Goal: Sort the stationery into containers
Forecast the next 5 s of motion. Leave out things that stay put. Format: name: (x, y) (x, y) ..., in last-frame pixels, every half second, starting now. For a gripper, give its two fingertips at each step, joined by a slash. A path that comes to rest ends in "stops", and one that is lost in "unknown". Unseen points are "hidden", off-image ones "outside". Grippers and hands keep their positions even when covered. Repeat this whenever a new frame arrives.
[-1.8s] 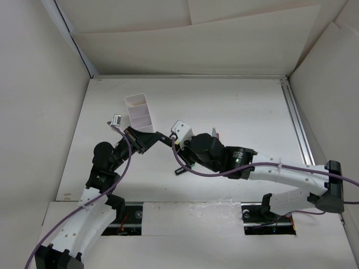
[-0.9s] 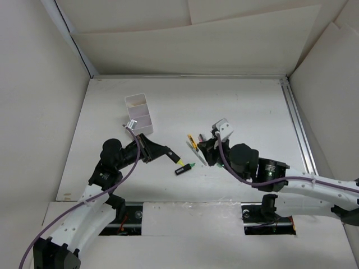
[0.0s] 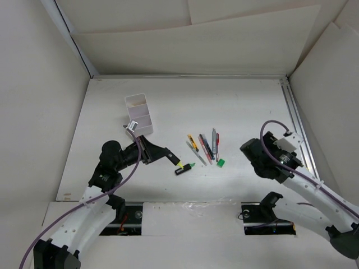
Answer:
black highlighter with yellow tip: (173, 159) (173, 166) (172, 170) (172, 171) stops
yellow highlighter cap: hidden hidden hidden hidden hidden (303, 168) (300, 167) (298, 165) (297, 165) stops
left gripper: (168, 150)/(165, 155) (168, 157)/(165, 163) (168, 161)/(164, 166) (168, 161)/(164, 166) stops
right gripper: (241, 148)/(245, 152) (281, 145)/(285, 147) (299, 153)/(304, 160) (301, 156)/(306, 163) (301, 157)/(307, 165) (300, 157)/(307, 165) (298, 158)/(305, 166) (294, 154)/(303, 163) (287, 149)/(300, 161) (286, 149)/(300, 162) (291, 156)/(299, 163)

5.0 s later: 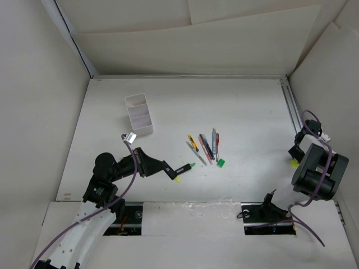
yellow highlighter cap: (294, 163) (294, 163) (294, 163) (292, 164) (291, 163) (286, 159) (286, 160) (286, 160) (287, 160) (282, 156) (272, 152)
left gripper: (167, 164)/(163, 169) (167, 164)/(163, 169) (165, 165)/(162, 170) (165, 165)/(162, 170) (165, 165)/(162, 170) (165, 164)/(162, 169) (165, 165)/(162, 170) (164, 165)/(160, 170) (163, 165)/(160, 170) (161, 165)/(158, 170) (159, 165)/(156, 170)
right gripper: (291, 156)/(298, 163) (290, 151)/(300, 160) (285, 149)/(299, 163) (284, 153)/(297, 165) (286, 156)/(296, 164) (279, 154)/(286, 155) (258, 141)/(267, 148) (281, 150)/(296, 167) (280, 152)/(293, 163) (278, 151)/(287, 157) (262, 148)/(271, 151)

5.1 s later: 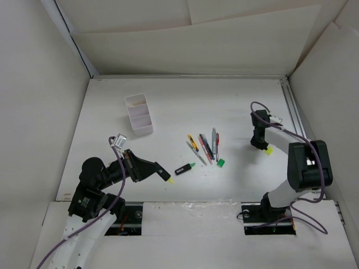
yellow highlighter cap: (269, 151) (269, 151) (268, 151) (267, 151) (268, 152) (273, 155) (273, 155) (271, 155) (267, 156) (264, 155) (256, 155)
right gripper: (256, 146)/(265, 150) (265, 135)/(273, 142) (271, 150)/(278, 154) (263, 143)/(269, 146) (257, 143)/(266, 147) (264, 143)/(283, 154) (267, 148)/(281, 156) (268, 150)/(278, 155) (266, 151)/(274, 155) (258, 151)/(271, 157) (251, 152)/(262, 157)

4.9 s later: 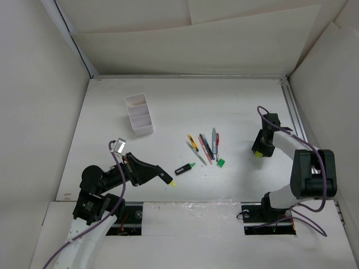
black highlighter with yellow tip: (166, 177) (166, 177) (166, 176) (166, 176) (166, 172) (166, 169) (167, 167) stops
yellow highlighter cap: (259, 154) (242, 158) (225, 162) (211, 165) (213, 165) (215, 166) (219, 169) (221, 175) (221, 176) hidden hidden
green highlighter cap: (221, 163) (216, 166) (211, 169) (206, 171) stops
left gripper: (160, 169)/(157, 174) (160, 168)/(157, 174) (160, 168)/(157, 174) (160, 167)/(157, 173) (161, 163)/(158, 169) (162, 160)/(159, 166) (162, 159)/(159, 164) stops
right gripper: (254, 151)/(265, 156) (237, 155)/(248, 160) (220, 158)/(232, 163) (205, 161)/(217, 166) (207, 165)/(217, 165) (207, 167)/(218, 165) (215, 169)/(223, 168) (223, 173)/(230, 174) (221, 182)/(230, 181) (216, 180)/(227, 179) (219, 175)/(228, 175)

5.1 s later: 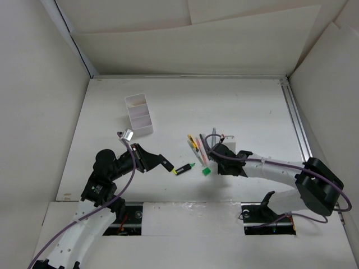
right gripper: (219, 174)/(228, 174) (231, 163)/(239, 165) (234, 162)/(243, 164) (231, 167)/(241, 167) (227, 171)/(236, 171) (225, 174)/(236, 174) (224, 177)/(235, 177) (221, 181)/(233, 179) (220, 170)/(231, 169) (222, 164)/(239, 165) (225, 165)/(246, 166)

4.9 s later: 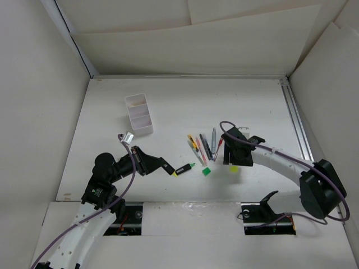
black highlighter with yellow tip: (168, 168) (168, 168) (168, 168) (166, 167) (163, 165) (158, 159) (153, 154) stops
yellow highlighter cap: (234, 169) (234, 169) (228, 171) (208, 176) (191, 179) (191, 180) (191, 180) hidden hidden hidden hidden
left gripper: (163, 160)/(160, 165) (163, 160)/(160, 165) (163, 160)/(160, 165) (161, 159)/(158, 165) (159, 158)/(156, 163) (154, 153)/(150, 158) (148, 147)/(145, 153) stops
right gripper: (225, 164)/(247, 166) (226, 168)/(242, 168) (223, 170)/(235, 170) (206, 177)/(214, 176) (193, 181)/(199, 182) (195, 180)/(201, 185) (198, 179)/(204, 189) (185, 183)/(197, 195) (178, 182)/(193, 195) stops

